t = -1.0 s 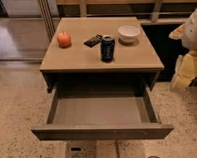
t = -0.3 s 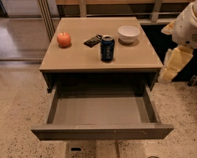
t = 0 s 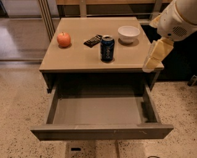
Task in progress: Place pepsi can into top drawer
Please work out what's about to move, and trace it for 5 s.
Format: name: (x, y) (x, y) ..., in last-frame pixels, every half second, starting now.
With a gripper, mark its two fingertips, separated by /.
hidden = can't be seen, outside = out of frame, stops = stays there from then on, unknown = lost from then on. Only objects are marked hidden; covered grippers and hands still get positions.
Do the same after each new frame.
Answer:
blue Pepsi can: (107, 49) (107, 49) (107, 49) (107, 49) (107, 49) (107, 49) (107, 49) (107, 49) (106, 49) (106, 50) (105, 52)
robot gripper with yellow fingers: (147, 71)/(150, 24) (124, 62)/(131, 20) (116, 59)/(125, 19) (114, 62)/(125, 22) (107, 61)/(120, 26) (102, 60)/(114, 28) (98, 59)/(110, 30) (98, 56)/(107, 34) (98, 52)/(104, 36) (98, 54)/(104, 37) (98, 55)/(103, 37)

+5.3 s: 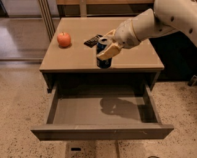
blue Pepsi can: (104, 53) (104, 53) (104, 54) (106, 68) (109, 89) (109, 99) (108, 103) (107, 103) stops
robot gripper with yellow fingers: (98, 56)/(102, 37) (98, 57)/(102, 38) (98, 58)/(102, 39) (100, 72)/(105, 53) (103, 93)/(107, 76) (103, 104)/(107, 87) (102, 108)/(106, 91) (102, 108)/(105, 92) (101, 108)/(104, 92) (101, 110)/(104, 90) (103, 115)/(106, 86)

